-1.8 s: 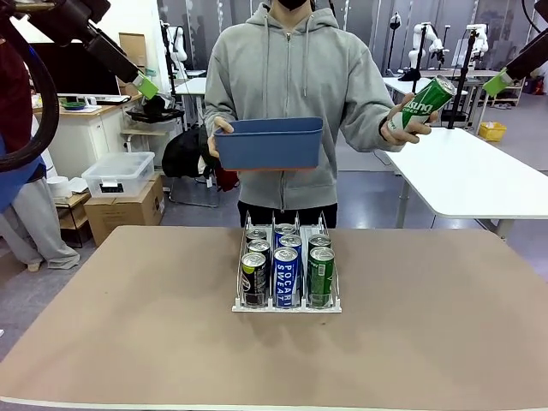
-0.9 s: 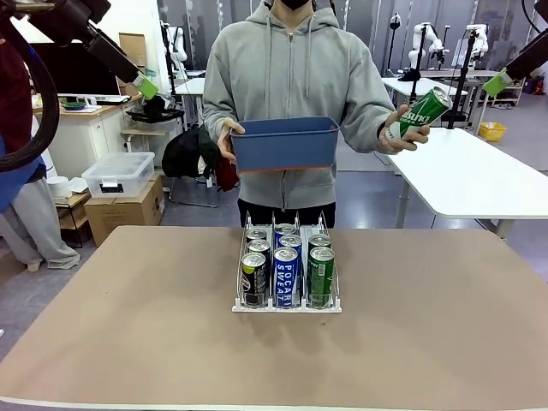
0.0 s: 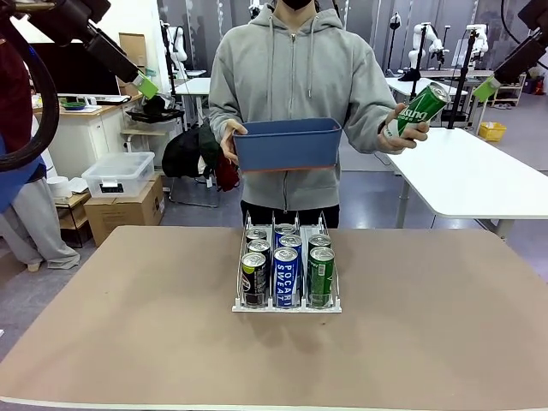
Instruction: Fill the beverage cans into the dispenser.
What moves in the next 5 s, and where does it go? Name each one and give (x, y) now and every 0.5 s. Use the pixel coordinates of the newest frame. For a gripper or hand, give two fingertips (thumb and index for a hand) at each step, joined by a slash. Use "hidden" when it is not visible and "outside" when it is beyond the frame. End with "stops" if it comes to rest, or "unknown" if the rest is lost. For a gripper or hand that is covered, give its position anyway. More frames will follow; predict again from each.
hand on the right: (403, 104)/(419, 127) (402, 104)/(418, 126) (400, 104)/(416, 126) (400, 103)/(416, 124) (400, 101)/(418, 122) (400, 100)/(417, 122) stops
robot's right gripper: (489, 85)/(477, 95) (462, 79)/(450, 87) (444, 85)/(432, 92) (435, 93)/(422, 100) (429, 102)/(416, 107) (423, 106)/(417, 109) (425, 100)/(416, 104) stops

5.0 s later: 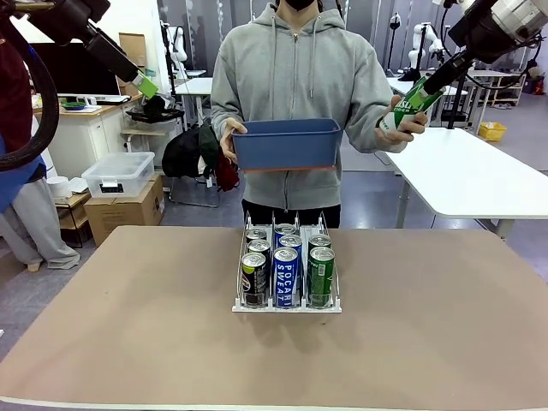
green and white cider can: (411, 106) (410, 108) (410, 108) (411, 110) (420, 124) (430, 167) (403, 195) (389, 215) (389, 221) (383, 226) (367, 244)
blue plastic bin: (287, 145) (283, 145) (282, 142) (285, 141) (297, 143) (298, 146) (296, 148) (294, 150) (295, 151) (301, 152) (301, 152)
hand on the left: (246, 132)/(236, 159) (242, 133)/(233, 159) (241, 130)/(232, 158) (244, 130)/(236, 157) (256, 132)/(249, 158) (257, 133)/(249, 159) (255, 134)/(246, 160) (253, 136)/(243, 161) (254, 137)/(245, 163) (259, 140)/(252, 166) (260, 140)/(253, 166)
hand on the right: (398, 96)/(415, 118) (395, 79)/(446, 127) (377, 110)/(405, 148) (359, 131)/(366, 162) (348, 120)/(349, 152) (346, 125)/(348, 157) (345, 128)/(347, 161) (343, 130)/(345, 164) (344, 130)/(347, 164) (349, 132)/(352, 164) (349, 133)/(353, 164)
robot's right gripper: (421, 99)/(413, 103) (421, 99)/(413, 104) (421, 100)/(413, 104) (421, 100)/(413, 105) (433, 114)/(423, 118) (441, 164)/(429, 171) (408, 205)/(398, 214) (397, 205)/(389, 214) (398, 207)/(389, 217) (392, 215)/(378, 224) (377, 233)/(360, 245)

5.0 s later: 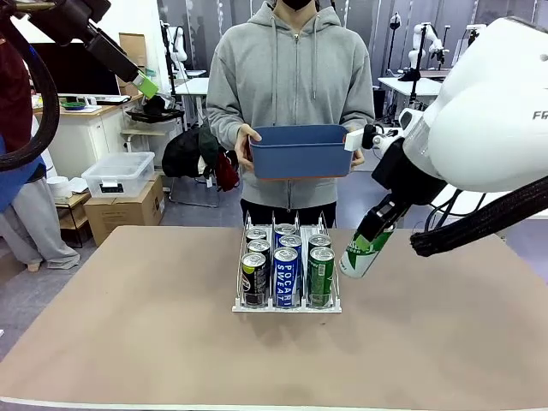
green and white cider can: (367, 244) (352, 259) (341, 266) (332, 272) (334, 268) (332, 262) (328, 261) (323, 268) (320, 272) stops
green soda can: (320, 277) (320, 277) (320, 277) (320, 277) (320, 274) (316, 268) (315, 264) stops
green soda can: (319, 263) (319, 263) (319, 263) (319, 263) (318, 261) (317, 256) (317, 252) stops
robot's right gripper: (377, 233)/(360, 245) (359, 247)/(342, 261) (347, 260)/(330, 273) (342, 260)/(325, 272) (342, 258)/(326, 270) (340, 250)/(324, 262) (334, 249)/(318, 260) (328, 257)/(312, 267) (326, 262)/(310, 272) (326, 265)/(310, 274) (329, 261)/(308, 274)

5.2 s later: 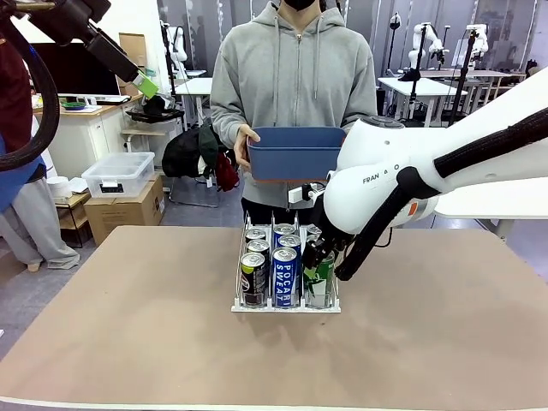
robot's right gripper: (331, 258)/(307, 272) (338, 251)/(311, 266) (337, 252)/(310, 267) (343, 220)/(317, 236) (389, 165)/(363, 177) (412, 114)/(388, 123) (431, 87)/(410, 91) (431, 82)/(412, 85) stops

